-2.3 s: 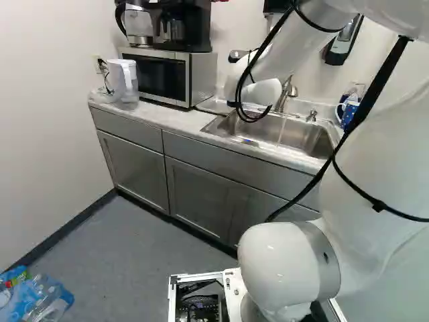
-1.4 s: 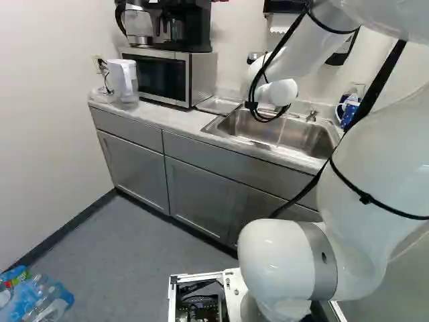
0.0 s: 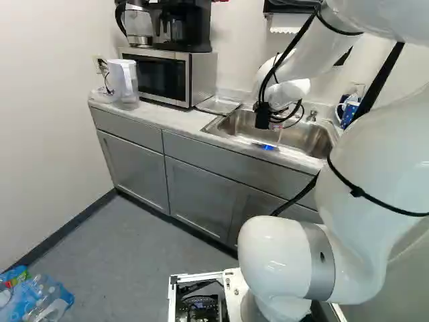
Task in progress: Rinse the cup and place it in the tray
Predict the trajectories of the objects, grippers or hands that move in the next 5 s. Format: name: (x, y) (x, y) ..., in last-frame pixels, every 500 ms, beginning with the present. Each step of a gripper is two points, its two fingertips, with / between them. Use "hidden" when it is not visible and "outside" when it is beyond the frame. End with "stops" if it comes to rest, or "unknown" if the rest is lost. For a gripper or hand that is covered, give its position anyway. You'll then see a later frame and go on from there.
black cup: (263, 115) (268, 120) (273, 124) (278, 128) stops
robot gripper: (257, 109)/(271, 111) (262, 113)/(276, 115) (267, 117)/(282, 119) (271, 121)/(286, 124) stops

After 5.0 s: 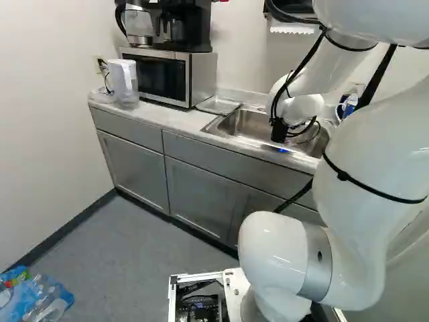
black cup: (280, 129) (280, 129) (280, 129) (280, 129) (280, 129) (280, 129) (277, 128) (269, 123) (263, 115) (261, 108) (262, 104)
robot gripper: (273, 122)/(288, 125) (273, 122)/(288, 125) (273, 122)/(288, 125) (273, 122)/(288, 125) (273, 122)/(288, 125) (273, 122)/(288, 125) (270, 122)/(285, 124) (262, 117)/(277, 119) (256, 108)/(271, 111) (255, 102)/(269, 104) (256, 97)/(271, 100)

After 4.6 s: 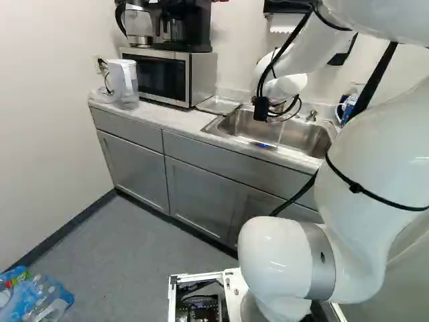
black cup: (261, 107) (263, 103) (264, 97) (263, 97) (263, 96) (262, 95) (261, 94) (262, 93) (263, 92) stops
robot gripper: (255, 101)/(269, 103) (256, 96)/(271, 99) (257, 91)/(273, 93) (258, 89)/(273, 94) (259, 88)/(272, 95) (261, 87)/(271, 96) (263, 84)/(270, 97) (265, 84)/(268, 99) (268, 84)/(266, 99) (271, 85)/(265, 100) (273, 87)/(265, 100)

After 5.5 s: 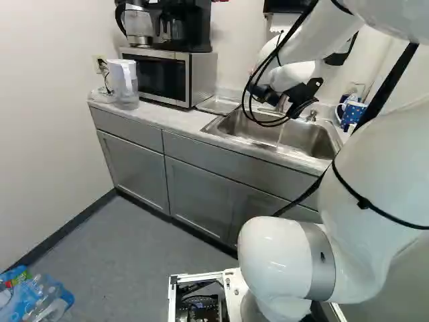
black cup: (267, 93) (265, 93) (264, 93) (262, 93) (261, 93) (262, 94) (262, 95) (263, 96) (264, 97) (261, 96) (251, 92)
robot gripper: (275, 89)/(265, 101) (273, 87)/(265, 100) (270, 86)/(266, 99) (267, 84)/(268, 99) (263, 84)/(270, 98) (261, 86)/(271, 96) (260, 88)/(272, 95) (258, 89)/(273, 94) (257, 91)/(273, 93) (254, 89)/(269, 92) (244, 85)/(260, 88)

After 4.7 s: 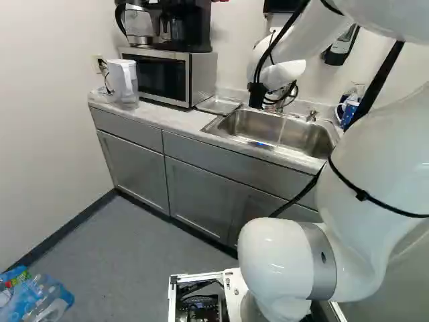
black cup: (257, 95) (247, 90) (239, 87) (231, 83) (227, 86) (226, 91) (224, 96) stops
robot gripper: (251, 88)/(266, 91) (240, 84)/(255, 87) (232, 81)/(247, 84) (224, 79)/(239, 81) (221, 81)/(235, 84) (218, 87)/(233, 89) (216, 92)/(231, 94) (215, 90)/(231, 92) (214, 86)/(232, 88) (212, 82)/(233, 85) (212, 76)/(234, 78)

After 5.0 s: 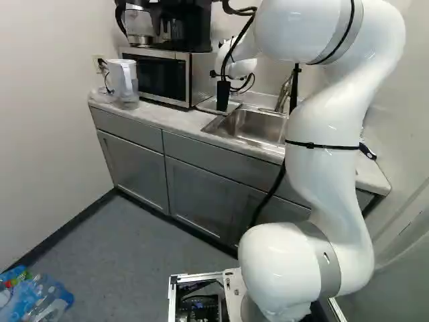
robot gripper: (212, 76)/(234, 78) (218, 69)/(239, 72) (227, 64)/(249, 66) (237, 60)/(260, 62) (247, 55)/(272, 58) (257, 53)/(284, 56) (266, 54)/(295, 57) (267, 57)/(297, 60) (266, 61)/(296, 65) stops

